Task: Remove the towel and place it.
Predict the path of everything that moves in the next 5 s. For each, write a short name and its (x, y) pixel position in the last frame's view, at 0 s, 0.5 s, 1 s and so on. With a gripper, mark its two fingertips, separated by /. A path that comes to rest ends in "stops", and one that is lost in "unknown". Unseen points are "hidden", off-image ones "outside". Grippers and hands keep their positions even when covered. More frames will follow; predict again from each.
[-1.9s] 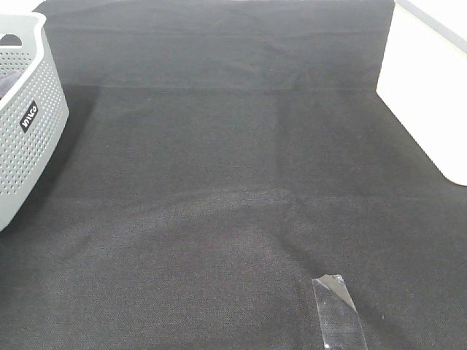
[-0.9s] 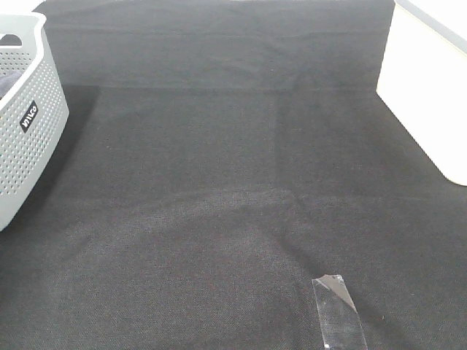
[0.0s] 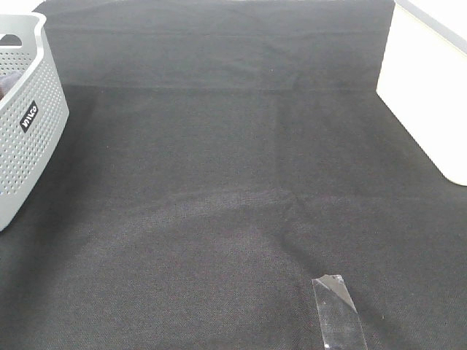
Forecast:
brown towel: (1, 92) (14, 43) (44, 48) (76, 58) (104, 66) (108, 66) (108, 67) (107, 77) (109, 75) (111, 72) (111, 71)
right gripper: outside outside outside outside (315, 120)/(340, 92) (312, 124)/(336, 95) (313, 123)/(337, 95) (314, 131)/(339, 104) (297, 125)/(320, 101) (279, 119)/(299, 97) (254, 117)/(269, 99)

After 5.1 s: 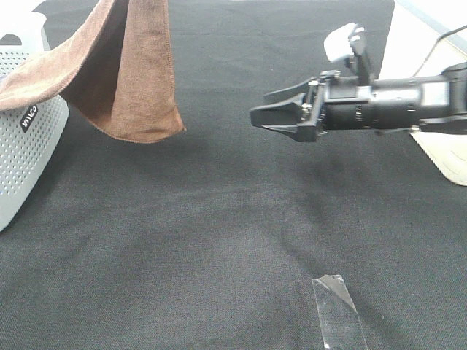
brown towel: (111, 71) (111, 71) (111, 71) (111, 71) (110, 69) (111, 68) (130, 52) (130, 38) (103, 36) (75, 34) (201, 67)
right gripper: (251, 117)/(265, 100) (191, 114)/(205, 97) (172, 131)/(184, 114) (155, 126)/(172, 107) (159, 122)/(166, 116) (181, 128)/(183, 124) (244, 79)/(242, 74) (285, 1)/(282, 0) outside outside outside

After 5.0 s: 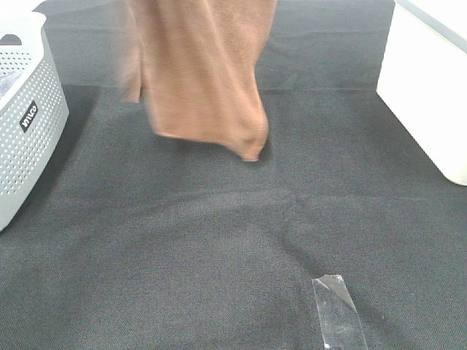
brown towel: (201, 67) (244, 67) (231, 52) (224, 47) (230, 47) (235, 49) (241, 51) (239, 52) (245, 52) (254, 59) (255, 76)

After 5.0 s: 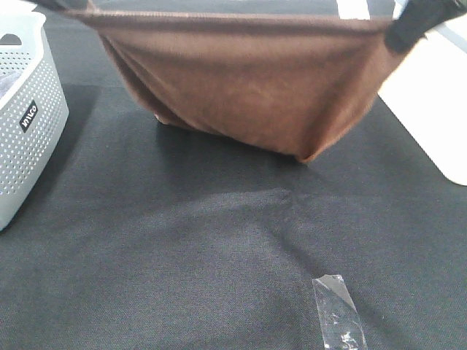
brown towel: (255, 76) (259, 113) (250, 147) (231, 177) (217, 230) (223, 243) (226, 254) (219, 256) (214, 258) (212, 254) (211, 252)
left gripper: (85, 10)/(88, 7) (65, 69)/(68, 64) (19, 130)/(20, 124) outside outside outside outside outside outside outside outside
right gripper: (391, 45)/(387, 39) (422, 94)/(417, 87) (436, 148)/(432, 140) (465, 182)/(463, 175) outside outside outside outside outside outside outside

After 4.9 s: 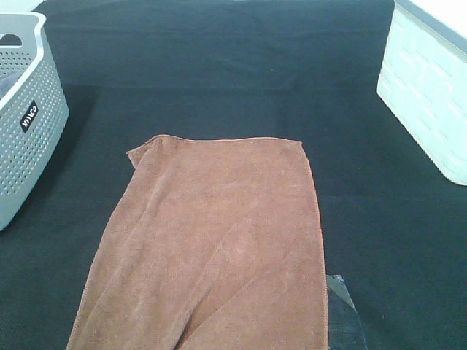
left gripper: outside outside outside outside outside outside outside (105, 127)/(141, 116) (100, 148)/(139, 140) (110, 160)/(144, 152) (120, 159)/(151, 151)
right gripper: outside outside (425, 54)/(438, 42) (435, 4)/(431, 1) outside (332, 14)/(361, 16) (308, 56)/(335, 57) (296, 87)/(321, 88) (305, 99)/(329, 100) (307, 119)/(331, 119) (303, 135)/(326, 135)

